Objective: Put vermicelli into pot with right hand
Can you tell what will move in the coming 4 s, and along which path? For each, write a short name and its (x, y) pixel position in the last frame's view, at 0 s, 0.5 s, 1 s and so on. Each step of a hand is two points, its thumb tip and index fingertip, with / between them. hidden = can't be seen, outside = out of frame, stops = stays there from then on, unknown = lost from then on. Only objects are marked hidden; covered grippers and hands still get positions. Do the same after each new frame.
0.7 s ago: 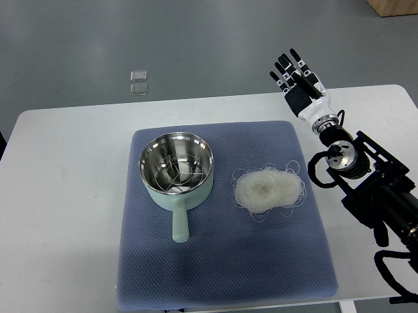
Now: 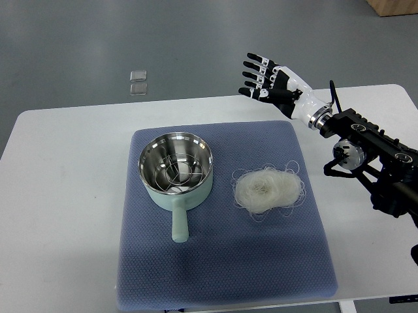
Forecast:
white vermicelli bundle: (268, 190) (268, 190) (268, 190) (269, 190) (270, 179) (251, 116) (193, 131) (178, 150) (175, 163)
right robot hand: (240, 91)/(248, 55) (263, 148)/(249, 113) (281, 196)/(249, 160) (276, 202)/(250, 168) (273, 184)/(262, 161) (254, 121)/(242, 94) (194, 134)/(183, 110) (184, 134)/(167, 100) (188, 125)/(164, 78)

